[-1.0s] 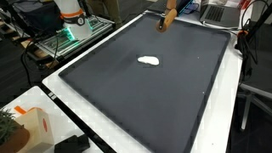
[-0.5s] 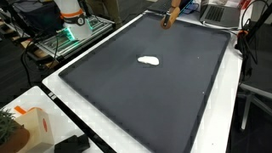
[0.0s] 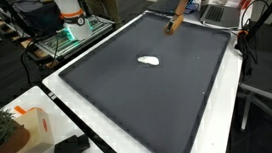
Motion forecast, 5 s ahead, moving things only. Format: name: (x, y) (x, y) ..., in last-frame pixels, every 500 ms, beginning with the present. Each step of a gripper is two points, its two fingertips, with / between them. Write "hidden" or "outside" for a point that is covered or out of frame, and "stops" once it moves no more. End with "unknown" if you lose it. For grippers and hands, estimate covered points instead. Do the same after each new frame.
wooden roller with handle: (176, 19) (177, 22) (184, 25) (184, 28) (180, 29) (174, 28) (170, 31) (170, 39) (169, 44) (169, 47) (170, 51)
gripper: outside outside outside outside (198, 1)/(197, 0) (189, 1)/outside (184, 8)/(187, 5) (183, 22)/(188, 18) (182, 25)/(187, 21) (178, 34)/(186, 31) (177, 37)/(187, 35)

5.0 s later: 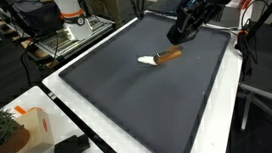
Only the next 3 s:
wooden roller with handle: (170, 51) (161, 57) (157, 54) (156, 44) (165, 22) (165, 8) (147, 4)
gripper: (177, 37)/(187, 35) (168, 48)/(177, 45) (159, 50)/(168, 46) (161, 32)/(173, 28) outside outside outside

